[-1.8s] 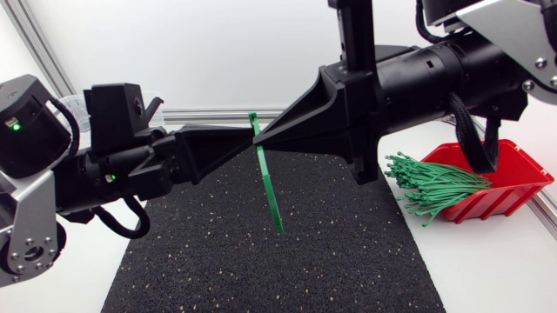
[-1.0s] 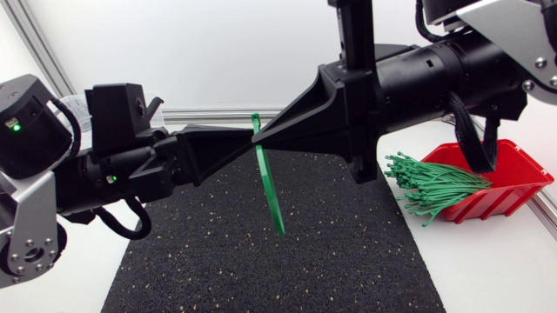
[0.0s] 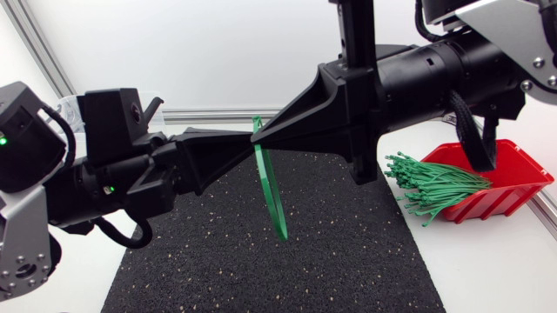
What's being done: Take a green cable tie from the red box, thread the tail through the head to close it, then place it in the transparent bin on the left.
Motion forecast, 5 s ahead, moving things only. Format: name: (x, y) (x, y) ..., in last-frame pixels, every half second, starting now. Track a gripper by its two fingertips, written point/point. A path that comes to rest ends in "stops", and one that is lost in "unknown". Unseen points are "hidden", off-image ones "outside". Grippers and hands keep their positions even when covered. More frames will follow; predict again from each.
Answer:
green cable tie: (271, 178) (271, 179) (272, 179) (272, 180) (269, 177) (278, 189) (280, 193) (281, 194) (280, 193) (279, 189) (267, 183)
robot's left gripper: (269, 140)/(269, 140) (270, 149)/(270, 149) (268, 151)/(268, 151) (264, 147)/(264, 147) (262, 146)/(262, 146) (271, 155)/(271, 155) (274, 158)/(275, 158) (275, 158)/(275, 158) (276, 160)/(276, 160) (273, 163)/(273, 163) (266, 159)/(266, 159)
robot's right gripper: (248, 141)/(248, 141) (256, 140)/(256, 140) (254, 136)/(254, 136) (243, 140)/(252, 160) (267, 110)/(278, 145) (261, 119)/(273, 150) (252, 122)/(261, 144) (252, 128)/(256, 139) (255, 129)/(255, 131) (248, 138)/(248, 138) (247, 114)/(256, 136)

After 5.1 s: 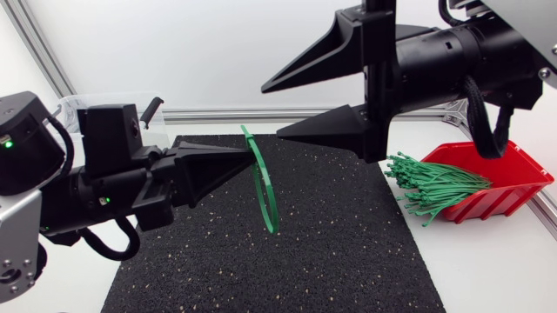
green cable tie: (264, 182) (201, 142) (138, 102) (75, 62) (113, 136) (128, 166) stops
robot's left gripper: (259, 158)/(259, 158) (211, 137)/(211, 137) (94, 83)/(94, 83) (55, 48)/(55, 48) (92, 115)/(114, 116) (74, 102)/(113, 102) (51, 86)/(98, 86) (59, 126)/(107, 126) (59, 155)/(109, 155) (62, 178)/(112, 178) (63, 191)/(113, 191)
robot's right gripper: (254, 93)/(269, 136) (314, 150)/(346, 170) (373, 127)/(415, 127) (403, 125)/(452, 121) (403, 138)/(451, 133) (411, 138)/(462, 132) (445, 136)/(501, 132) (462, 160)/(521, 159) (449, 175)/(503, 175) (435, 189)/(485, 187) (434, 189)/(484, 188)

